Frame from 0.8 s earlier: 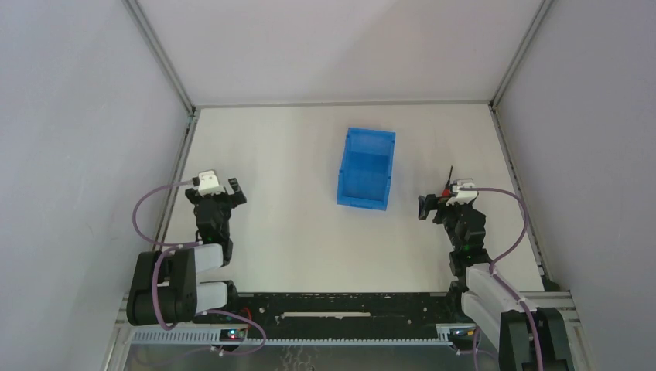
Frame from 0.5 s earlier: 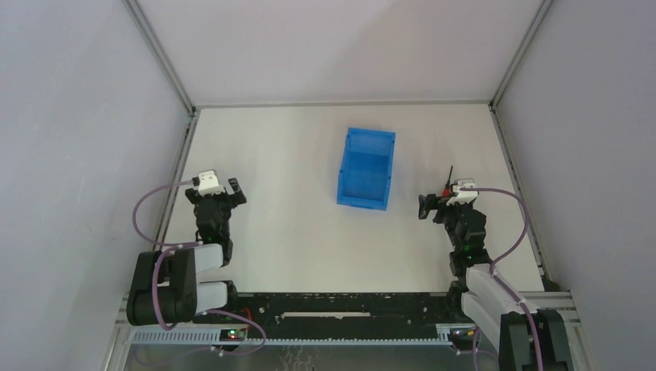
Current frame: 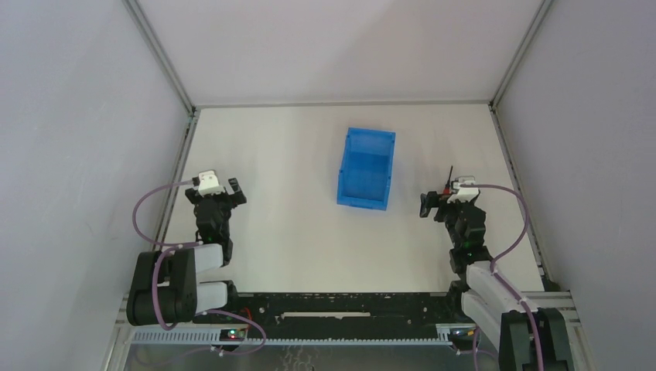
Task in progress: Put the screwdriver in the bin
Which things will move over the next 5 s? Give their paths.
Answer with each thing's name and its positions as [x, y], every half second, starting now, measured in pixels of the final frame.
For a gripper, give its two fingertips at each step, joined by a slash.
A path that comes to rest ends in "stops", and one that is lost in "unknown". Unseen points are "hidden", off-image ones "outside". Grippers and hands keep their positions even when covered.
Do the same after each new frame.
red-handled screwdriver: [447, 188] [447, 188] [447, 188] [447, 188] [447, 188] [447, 188] [446, 187] [448, 187] [453, 181] [448, 166] [412, 140]
right gripper: [423, 215]/[459, 220] [431, 186]/[467, 192] [432, 177]/[469, 183] [430, 183]/[466, 190] [430, 193]/[463, 200] [430, 196]/[458, 203] [437, 196]/[451, 200] [441, 197]/[452, 200] [446, 192]/[457, 194] [440, 177]/[452, 180] [407, 154]/[418, 155]

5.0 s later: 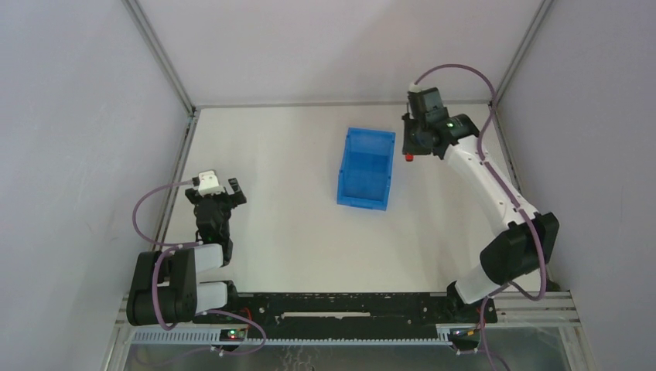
red-handled screwdriver: [409, 138] [370, 134] [369, 151] [368, 163] [366, 167] [365, 172] stops
right gripper: [404, 153]/[415, 153] [367, 150]/[379, 148] [367, 165]/[379, 163] [366, 175]/[377, 172] [364, 179]/[375, 176] [362, 182]/[376, 179] [358, 182]/[381, 177] [356, 170]/[385, 165] [374, 162]/[408, 160] [404, 158]/[440, 160] [438, 161]/[474, 166]

